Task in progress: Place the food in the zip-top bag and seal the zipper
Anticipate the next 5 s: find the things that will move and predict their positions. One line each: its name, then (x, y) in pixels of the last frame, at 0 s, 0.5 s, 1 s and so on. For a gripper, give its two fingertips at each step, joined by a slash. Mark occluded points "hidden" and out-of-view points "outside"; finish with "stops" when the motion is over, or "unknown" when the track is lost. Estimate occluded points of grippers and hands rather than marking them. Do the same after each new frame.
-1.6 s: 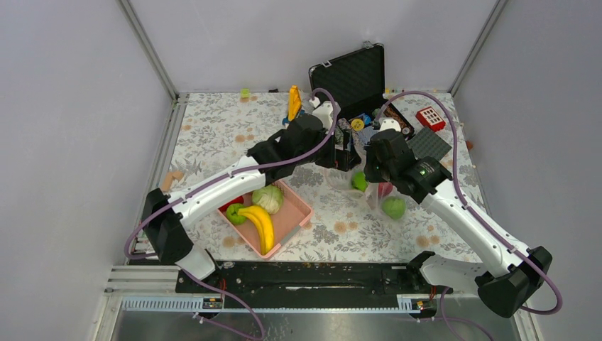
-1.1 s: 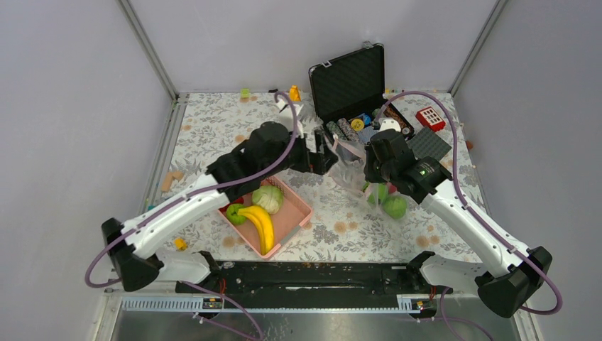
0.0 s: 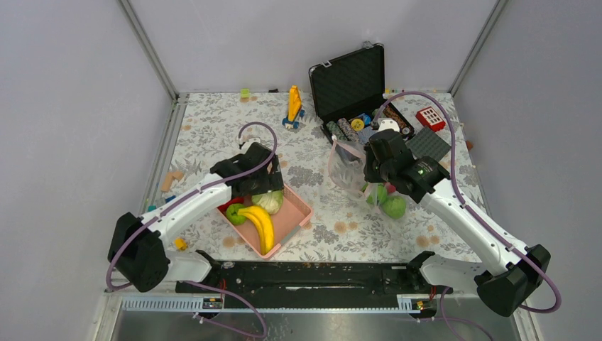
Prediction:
pale green cabbage: (267, 199) (267, 199) (267, 199) (267, 194) (279, 185) (307, 180) (336, 175) (346, 173) (346, 173) (343, 172) (338, 172)
yellow banana bunch: (260, 227) (260, 227) (260, 227) (265, 224) (273, 219) stops
small green vegetable: (376, 194) (376, 194) (376, 194) (376, 194) (376, 194) (375, 195) (375, 196) (373, 198) (372, 200) (367, 202) (358, 205)
round bumpy green fruit: (394, 206) (394, 206) (394, 206) (394, 206) (394, 207) (393, 207) (392, 208) (390, 210) (388, 212) (382, 215) (373, 219)
dark red fruit: (388, 187) (388, 187) (388, 187) (388, 187) (388, 187) (388, 187) (387, 187) (385, 188) (382, 189) (376, 192) (365, 194)
robot's left gripper: (252, 191)/(279, 185) (254, 198)/(280, 196) (260, 197)/(275, 196) (262, 192)/(276, 190) (258, 179)/(272, 177) (302, 166)/(310, 170) (333, 167)/(340, 174) (337, 168)/(346, 174) (334, 165)/(351, 177) (327, 168)/(349, 182) (327, 164)/(350, 178)

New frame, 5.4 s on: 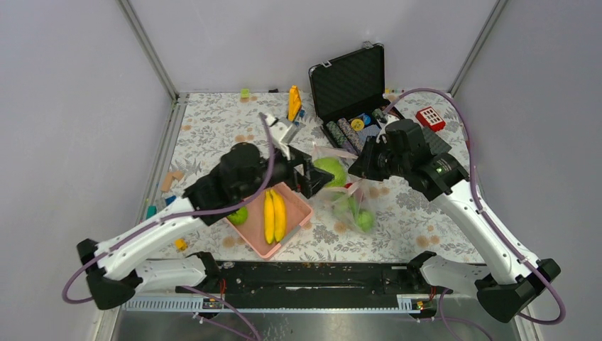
pale green cabbage: (329, 174) (337, 192) (336, 193) (335, 193) (334, 194) stops
yellow banana bunch: (275, 217) (275, 217) (275, 217) (275, 216) (275, 216) (276, 215) (290, 193) (309, 167) (319, 144) (321, 157) (326, 177)
small green vegetable: (345, 206) (356, 211) (356, 212) (355, 212) (354, 212) (354, 212) (354, 212) (354, 212) (353, 211) (345, 209) (352, 206)
round bumpy green fruit: (364, 219) (378, 218) (378, 218) (378, 218) (378, 218) (377, 219) (377, 219) (377, 219) (375, 217) (366, 220) (377, 211)
robot's left gripper: (313, 158)/(334, 175) (288, 169)/(314, 175) (256, 200)/(283, 197) (262, 213)/(285, 211) (270, 209)/(287, 207) (268, 206)/(286, 203) (268, 185)/(286, 182) (306, 148)/(318, 154) (316, 124)/(332, 129) (313, 145)/(331, 145) (321, 161)/(340, 162)

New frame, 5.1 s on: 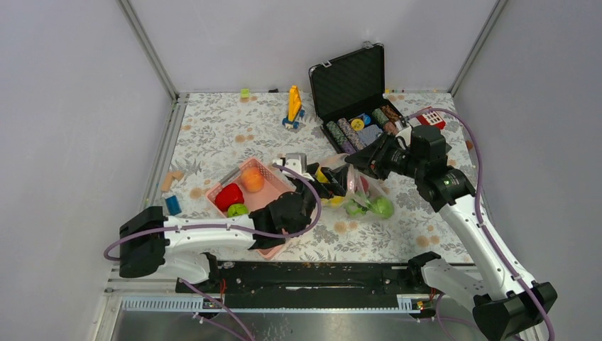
clear zip-top bag: (354, 187) (347, 188) (345, 189) (344, 187) (355, 175) (373, 188) stops
pale green cabbage: (332, 191) (329, 189) (328, 187) (336, 182) (344, 170) (371, 176) stops
yellow banana bunch: (328, 184) (333, 184) (329, 184) (339, 184) (366, 176) (376, 194) stops
small green vegetable: (356, 205) (350, 205) (349, 206) (346, 207) (326, 181) (371, 211) stops
round bumpy green fruit: (382, 207) (372, 215) (370, 218) (368, 216) (333, 205) (386, 227) (391, 227) stops
robot's left gripper: (319, 164)/(346, 165) (301, 165)/(329, 166) (287, 177)/(311, 175) (315, 174)/(315, 174) (360, 138)/(360, 138) (347, 158)/(348, 159) (330, 155)/(358, 162) (289, 155)/(318, 159) (240, 182)/(268, 175) (231, 197)/(258, 189) (230, 207)/(256, 198)
robot's right gripper: (346, 158)/(348, 162) (347, 158)/(349, 162) (349, 164)/(352, 167) (365, 166)/(365, 166) (406, 168)/(406, 168) (385, 177)/(385, 177) (392, 173)/(392, 173) (391, 172)/(391, 172) (395, 171)/(395, 171) stops

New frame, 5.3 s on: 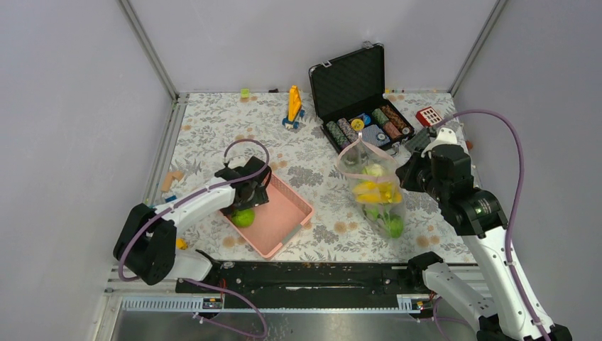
clear zip-top bag: (373, 187) (373, 187) (373, 187) (373, 187) (373, 187) (375, 189) (376, 191) (376, 192) (375, 190) (375, 188) (345, 170)
pale green cabbage: (373, 174) (373, 174) (373, 174) (373, 174) (373, 174) (374, 175) (375, 176) (375, 176) (373, 175) (373, 173) (351, 160)
yellow banana bunch: (377, 192) (378, 192) (378, 191) (378, 191) (378, 191) (379, 192) (379, 193) (379, 194) (377, 194) (376, 192) (340, 176)
green apple: (243, 216) (249, 219) (255, 221) (284, 186) (312, 151) (358, 156) (368, 174) (361, 184) (358, 178) (359, 173) (344, 154)
small green vegetable: (376, 212) (377, 212) (377, 212) (377, 212) (377, 212) (378, 212) (378, 213) (378, 213) (378, 212) (378, 210) (317, 179)
round bumpy green fruit: (393, 226) (394, 226) (394, 225) (394, 225) (394, 225) (395, 225) (395, 225) (396, 224) (396, 224) (394, 221) (324, 194)
robot's left gripper: (232, 210)/(257, 202) (238, 218)/(261, 212) (247, 223)/(263, 221) (258, 201)/(275, 198) (309, 144)/(324, 145) (363, 149)/(378, 154) (369, 156)/(386, 163) (359, 149)/(384, 160) (329, 158)/(353, 164) (349, 163)/(349, 163) (351, 139)/(351, 139)
robot's right gripper: (398, 170)/(398, 170) (399, 169)/(399, 169) (401, 169)/(401, 169) (402, 169)/(402, 169) (402, 169)/(402, 169) (401, 170)/(401, 170) (400, 170)/(400, 170) (400, 170)/(400, 170) (399, 170)/(399, 170) (385, 161)/(398, 162) (380, 154)/(380, 154)

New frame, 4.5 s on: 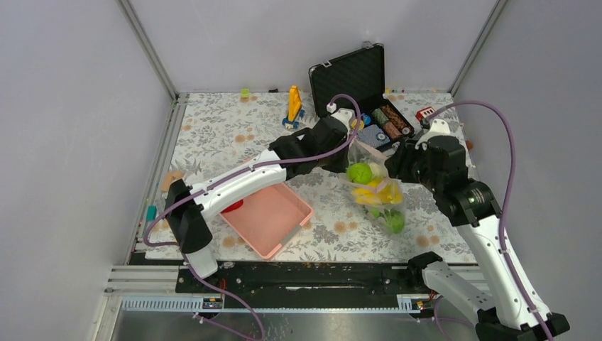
clear zip-top bag: (375, 188) (345, 170) (365, 184) stops
pale green cabbage: (373, 173) (351, 160) (365, 170) stops
yellow banana bunch: (376, 192) (340, 175) (365, 196) stops
green apple: (359, 173) (343, 154) (354, 176) stops
orange peach: hidden (251, 181) (251, 181) (251, 181) (251, 181) (251, 181) (254, 180) (255, 179) (254, 172) (288, 142) (352, 143)
small green vegetable: (378, 210) (317, 178) (360, 208) stops
round bumpy green fruit: (394, 221) (323, 193) (371, 218) stops
robot's left gripper: (348, 163)/(348, 163) (351, 140)/(351, 140) (336, 133)/(363, 144) (294, 142)/(323, 147) (241, 170)/(268, 162) (238, 175)/(262, 166) (242, 181)/(261, 174) (244, 181)/(260, 175) (241, 174)/(257, 166) (274, 140)/(289, 137) (341, 134)/(356, 141)
robot's right gripper: (385, 161)/(399, 163) (380, 154)/(380, 154) (379, 158)/(379, 158) (381, 159)/(381, 159) stops

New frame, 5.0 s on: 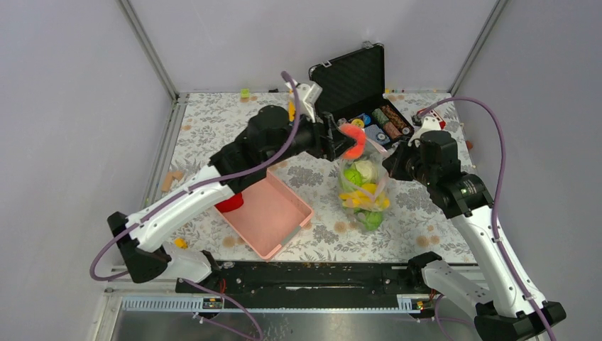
orange peach: (352, 141) (362, 168) (365, 184) (364, 190) stops
red bell pepper: (228, 199) (228, 199) (228, 199) hidden (228, 199) (228, 199) (229, 199) (229, 199) (236, 195) (241, 192) (241, 192)
robot's left gripper: (340, 134)/(356, 140) (357, 150)/(375, 161) (357, 153)/(380, 169) (326, 149)/(353, 164) (272, 166)/(302, 169) (230, 190)/(258, 182) (217, 197)/(242, 186) (221, 198)/(245, 188) (232, 194)/(252, 186) (237, 192)/(248, 188) (243, 191)/(248, 189)

